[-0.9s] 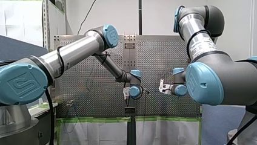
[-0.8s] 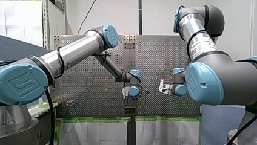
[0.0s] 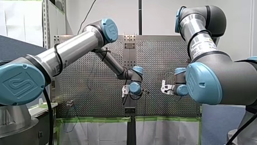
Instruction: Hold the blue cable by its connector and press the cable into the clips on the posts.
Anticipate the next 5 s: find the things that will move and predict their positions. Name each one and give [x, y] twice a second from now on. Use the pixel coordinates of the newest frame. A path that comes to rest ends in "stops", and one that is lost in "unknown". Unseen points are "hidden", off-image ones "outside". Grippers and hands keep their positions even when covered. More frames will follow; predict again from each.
blue cable: [111, 79] [112, 79] [112, 79] [112, 79] [112, 79] [112, 79] [112, 79] [112, 78] [112, 76] [111, 75] [111, 73]
robot's left gripper: [140, 92] [145, 93] [147, 94] [147, 92] [147, 95] [146, 95] [146, 95] [143, 92] [138, 86] [131, 80] [126, 75]

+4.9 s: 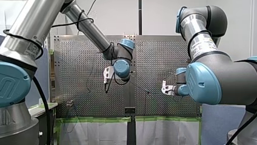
blue cable: [111, 73] [110, 72] [110, 71] [109, 70] [107, 70] [104, 69] stops
robot's left gripper: [127, 76] [122, 72] [115, 72] [105, 71] [100, 74] [95, 71] stops
robot's right gripper: [169, 91] [169, 91] [169, 91] [169, 91] [172, 83] [171, 71] stops

